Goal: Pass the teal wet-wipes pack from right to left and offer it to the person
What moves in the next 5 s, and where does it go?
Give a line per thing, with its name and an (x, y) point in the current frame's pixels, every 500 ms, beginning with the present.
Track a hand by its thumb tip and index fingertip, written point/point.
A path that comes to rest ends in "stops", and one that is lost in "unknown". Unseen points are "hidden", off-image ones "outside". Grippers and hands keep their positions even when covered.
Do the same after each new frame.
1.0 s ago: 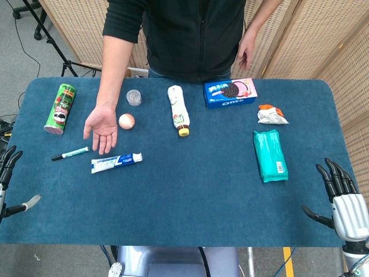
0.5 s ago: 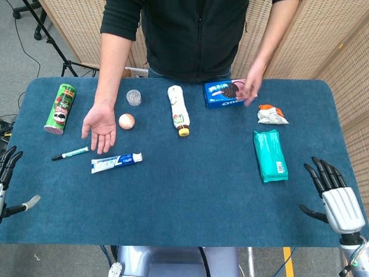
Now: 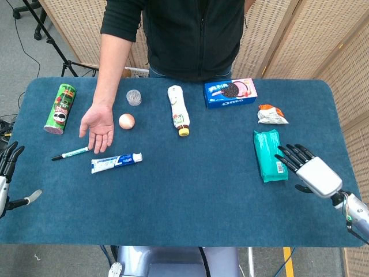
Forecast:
teal wet-wipes pack: (270, 156) (270, 156) (269, 155) (269, 156) (250, 155) (198, 180) (146, 193) (165, 186) stops
left robot hand: (42, 191)/(24, 147) (47, 190)/(33, 147) (52, 188)/(41, 145) (54, 188)/(44, 146) (55, 189)/(46, 145) (50, 189)/(39, 145) (48, 188)/(37, 144) (50, 189)/(39, 145) (68, 193)/(68, 149) (107, 205)/(127, 168) (145, 207)/(174, 178)
right robot hand: (296, 186)/(275, 156) (272, 174)/(251, 162) (264, 166)/(247, 153) (261, 166)/(255, 164) (248, 168)/(245, 171) (205, 187)/(202, 191) (155, 196)/(150, 197) (172, 182)/(152, 168) (262, 174)/(251, 141) (305, 194)/(323, 154) (309, 195)/(329, 154)

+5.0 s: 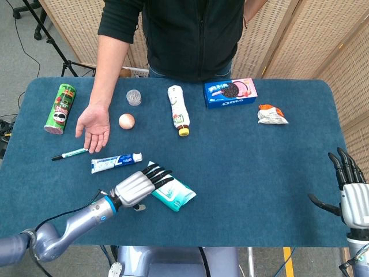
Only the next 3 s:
teal wet-wipes pack: (165, 186) (165, 186) (159, 185) (138, 169) (100, 145) (81, 134) (84, 131)
left robot hand: (145, 207)/(174, 178) (157, 206)/(186, 180) (158, 201)/(178, 182) (140, 185)/(157, 164) (108, 162)/(119, 137) (93, 149)/(99, 116) (92, 146)/(100, 102)

